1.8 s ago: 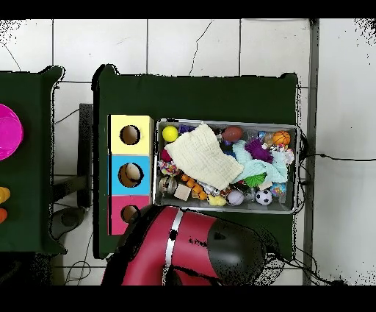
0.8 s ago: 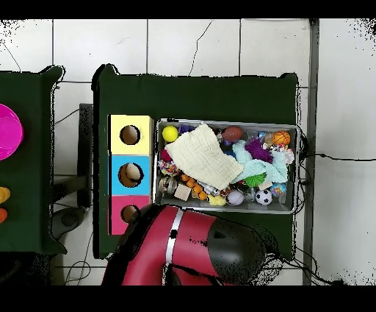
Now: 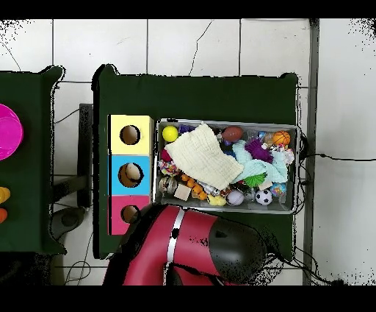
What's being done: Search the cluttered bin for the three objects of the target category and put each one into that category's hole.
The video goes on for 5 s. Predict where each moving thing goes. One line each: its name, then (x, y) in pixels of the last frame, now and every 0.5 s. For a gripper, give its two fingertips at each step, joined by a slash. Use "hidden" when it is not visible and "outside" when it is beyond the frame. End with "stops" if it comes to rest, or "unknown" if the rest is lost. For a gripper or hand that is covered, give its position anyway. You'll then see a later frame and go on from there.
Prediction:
robot gripper: (182, 217)/(197, 218) (183, 217)/(198, 218) (185, 216)/(200, 217) (185, 216)/(200, 217) (185, 216)/(200, 217) (187, 216)/(198, 217) stops

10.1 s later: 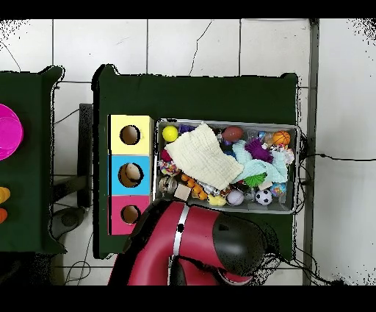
robot gripper: (190, 214)/(196, 214) (191, 214)/(196, 214) (192, 213)/(197, 214) (192, 214)/(197, 215) (187, 223)/(192, 224) (182, 233)/(187, 234) (177, 233)/(183, 234) (177, 232)/(183, 233) (177, 231)/(183, 232) (177, 229)/(184, 230) (177, 228)/(186, 229)

